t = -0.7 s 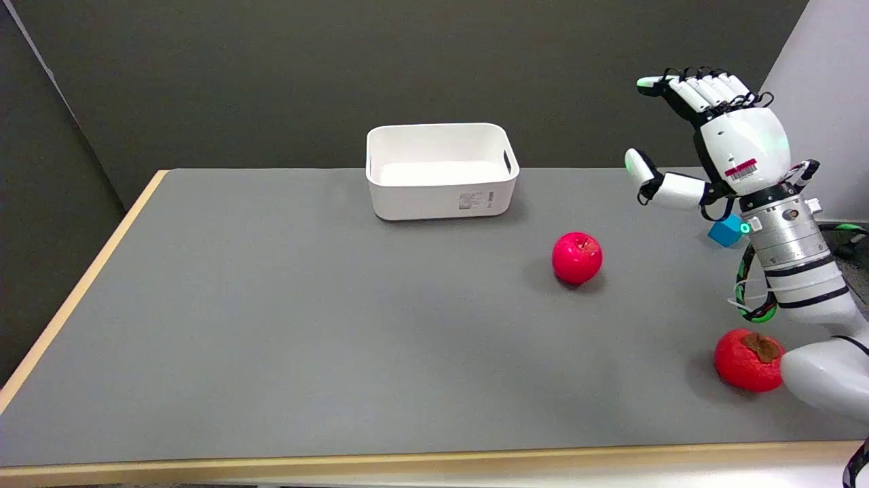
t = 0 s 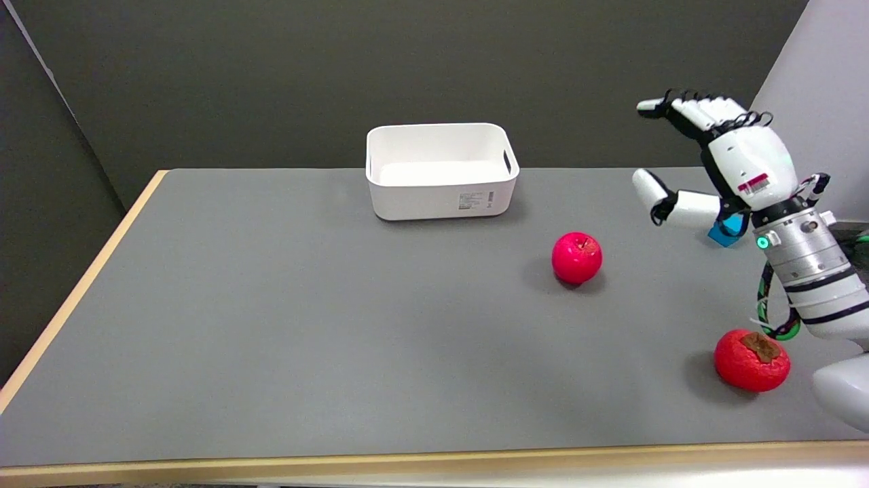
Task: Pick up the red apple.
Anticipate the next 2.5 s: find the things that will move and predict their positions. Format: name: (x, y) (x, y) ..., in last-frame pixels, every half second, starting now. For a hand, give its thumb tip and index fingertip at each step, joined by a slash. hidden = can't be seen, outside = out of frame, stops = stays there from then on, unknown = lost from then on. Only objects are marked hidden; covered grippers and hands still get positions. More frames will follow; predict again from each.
white robot hand: (638, 174)/(639, 106) (601, 214)/(594, 156) (572, 243)/(564, 193) (563, 263)/(558, 216) (557, 279)/(558, 231) (554, 289)/(558, 240)

